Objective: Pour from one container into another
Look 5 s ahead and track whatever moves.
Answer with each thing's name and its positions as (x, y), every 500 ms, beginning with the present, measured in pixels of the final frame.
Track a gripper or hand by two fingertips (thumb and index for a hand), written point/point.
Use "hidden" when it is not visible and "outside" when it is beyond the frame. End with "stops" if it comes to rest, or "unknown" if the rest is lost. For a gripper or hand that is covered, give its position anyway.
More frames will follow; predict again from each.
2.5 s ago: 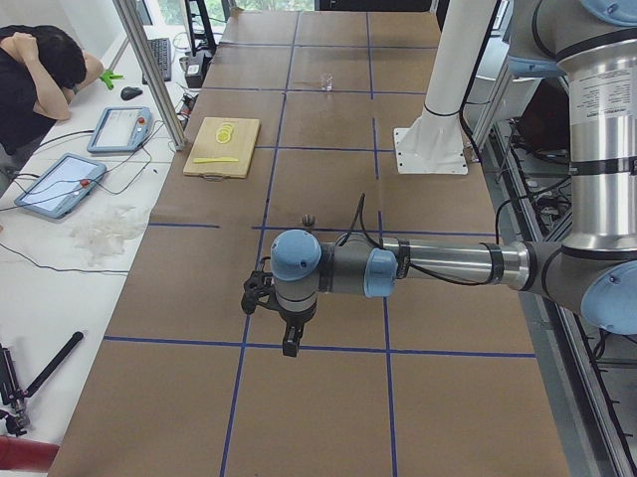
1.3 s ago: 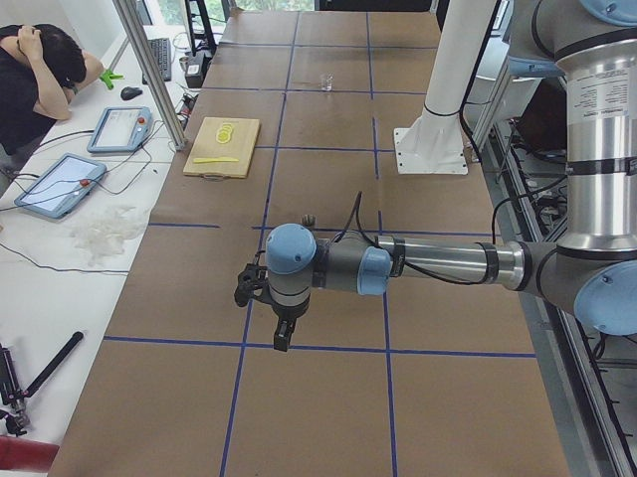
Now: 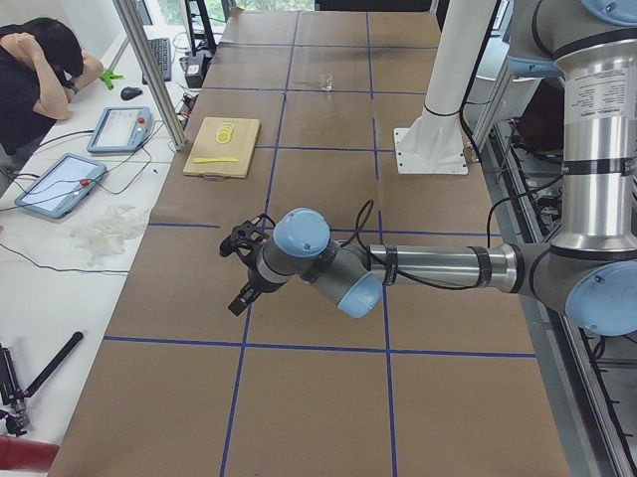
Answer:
person's hand: (16, 43)/(22, 34) (18, 39)/(26, 31) (20, 35)/(30, 27) (21, 33)/(32, 26) (21, 33)/(33, 26) (22, 33)/(34, 27) (20, 32)/(32, 26) stops
robot's left gripper: (238, 309)/(263, 282) (238, 280)/(266, 259) (256, 263)/(282, 241) (273, 246)/(294, 223) (283, 235)/(300, 212) (297, 236)/(310, 211) (310, 240)/(319, 216) (314, 238)/(323, 215) (314, 233)/(323, 211) (314, 237)/(323, 216) (316, 241)/(325, 220)

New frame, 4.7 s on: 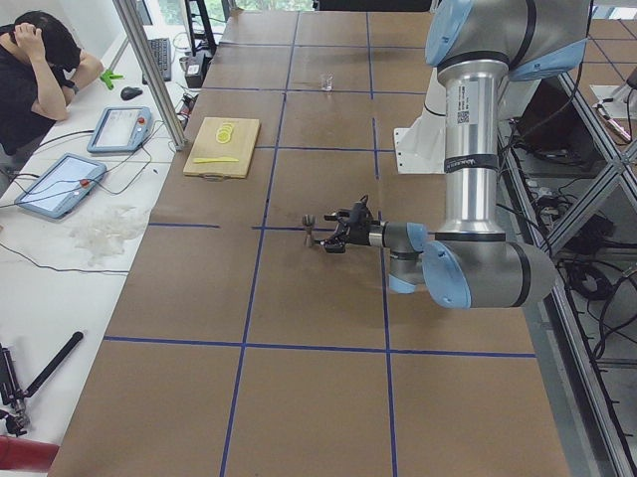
steel jigger: (309, 231) (309, 231) (309, 231) (309, 231) (309, 231) (309, 231) (308, 230) (308, 230) (308, 229) (306, 221) (304, 210)
person's hand: (17, 31)/(30, 24) (15, 33)/(26, 25) (12, 36)/(21, 27) (7, 41)/(10, 31) (9, 40)/(14, 31) (16, 36)/(25, 28) (20, 34)/(31, 27) (20, 34)/(32, 27) (20, 34)/(33, 27) (19, 35)/(31, 28) (18, 38)/(28, 31)
robot's left gripper: (315, 240)/(324, 219) (316, 240)/(326, 220) (313, 242)/(322, 221) (306, 247)/(316, 226) (304, 246)/(314, 225) (304, 243)/(313, 226) (304, 239)/(311, 226) (304, 238)/(310, 227) (305, 234)/(307, 229) (303, 230)/(306, 225) (299, 215)/(303, 211)

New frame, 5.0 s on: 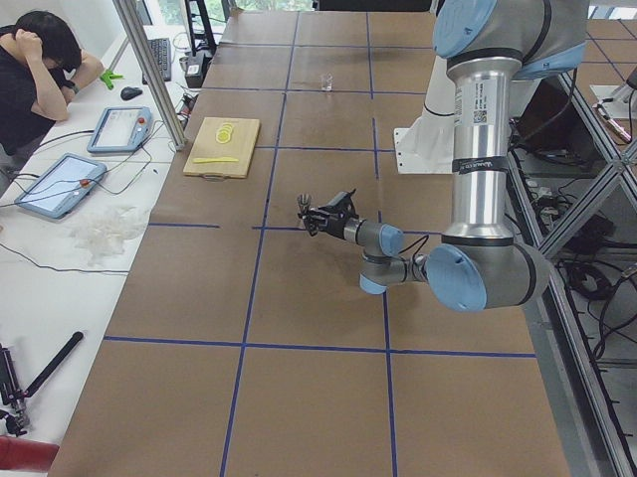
person's hand: (18, 38)/(28, 31) (19, 38)/(28, 31) (19, 38)/(29, 31) (20, 39)/(29, 32) (19, 38)/(28, 31) (19, 38)/(28, 31) (19, 37)/(27, 31) (16, 37)/(23, 30) (10, 42)/(13, 33) (15, 39)/(21, 30) (21, 36)/(31, 27)
robot's left gripper: (299, 214)/(303, 211) (290, 200)/(295, 198) (277, 164)/(283, 164) (273, 138)/(279, 138) (285, 118)/(290, 118) (289, 115)/(294, 115) stops
robot's right gripper: (316, 10)/(315, 4) (316, 11)/(315, 4) (316, 11)/(316, 4) (316, 11)/(316, 4) (315, 10)/(315, 4) (312, 13)/(314, 7) (315, 30)/(318, 24) (317, 50)/(322, 43) (320, 62)/(325, 53) (322, 69)/(327, 60) (322, 75)/(326, 66)

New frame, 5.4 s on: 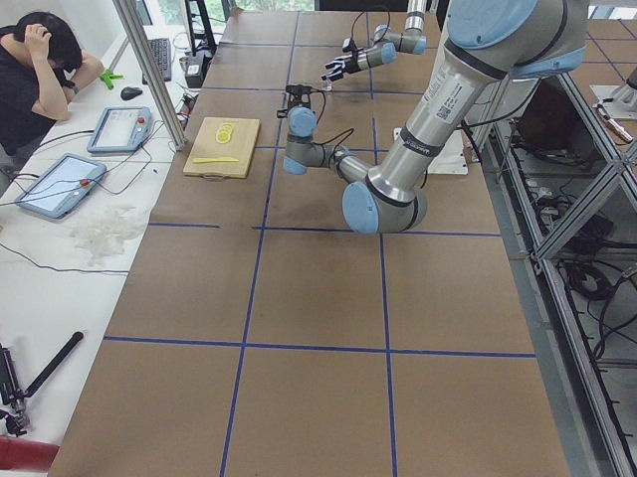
small clear glass cup: (326, 82) (326, 82) (326, 82) (326, 82) (326, 82) (326, 82) (321, 77) (314, 69) (307, 62) (297, 60) (288, 64)
person's hand: (26, 33)/(39, 25) (11, 40)/(16, 31) (21, 35)/(32, 28) (22, 35)/(35, 28) (19, 37)/(31, 29) (14, 36)/(22, 27) (14, 35)/(23, 26) (18, 34)/(28, 25) (21, 33)/(32, 25) (20, 33)/(30, 25) (8, 41)/(11, 32)
robot's right gripper: (322, 79)/(326, 69) (322, 83)/(326, 73) (323, 85)/(326, 74) (322, 89)/(326, 77) (322, 90)/(325, 79) (321, 87)/(323, 81) (320, 85)/(322, 78) (312, 76)/(314, 70) (303, 66)/(302, 59) (292, 67)/(291, 58) (282, 72)/(280, 63)

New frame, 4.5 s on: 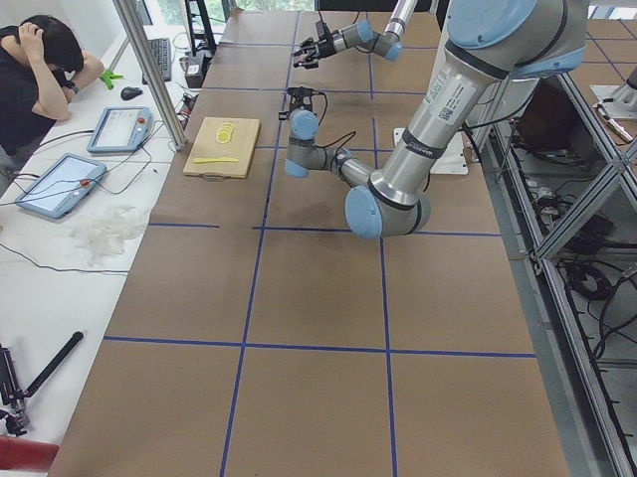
small clear glass cup: (298, 60) (289, 64) (284, 67) (287, 70) (289, 72) (289, 74) stops
person's hand: (21, 32)/(32, 24) (9, 40)/(13, 32) (1, 45)/(1, 36) (3, 44)/(4, 34) (4, 42)/(6, 32) (8, 39)/(14, 30) (14, 37)/(23, 28) (18, 34)/(30, 26) (6, 44)/(8, 35) (17, 36)/(27, 28) (14, 38)/(21, 29)
robot's right gripper: (293, 66)/(292, 58) (283, 72)/(281, 62) (278, 74)/(276, 63) (282, 78)/(281, 66) (286, 81)/(284, 69) stops

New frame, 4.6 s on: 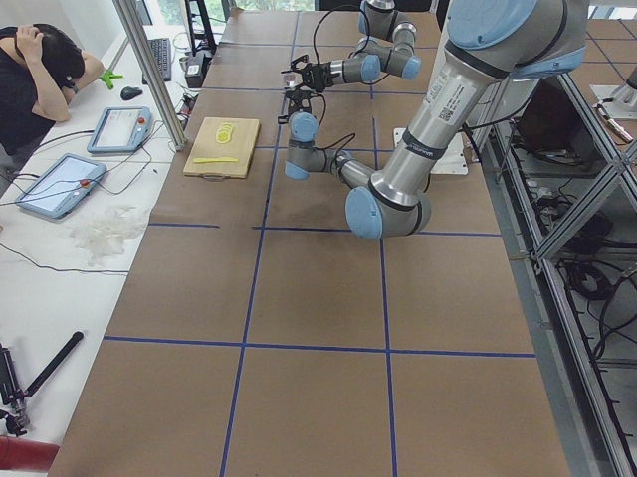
person's hand: (20, 35)/(31, 27) (13, 38)/(19, 30) (6, 42)/(8, 33) (10, 41)/(15, 32) (18, 39)/(29, 30) (18, 38)/(29, 29) (12, 39)/(18, 30) (11, 39)/(18, 29) (16, 38)/(24, 29) (22, 38)/(34, 29) (20, 37)/(31, 28)

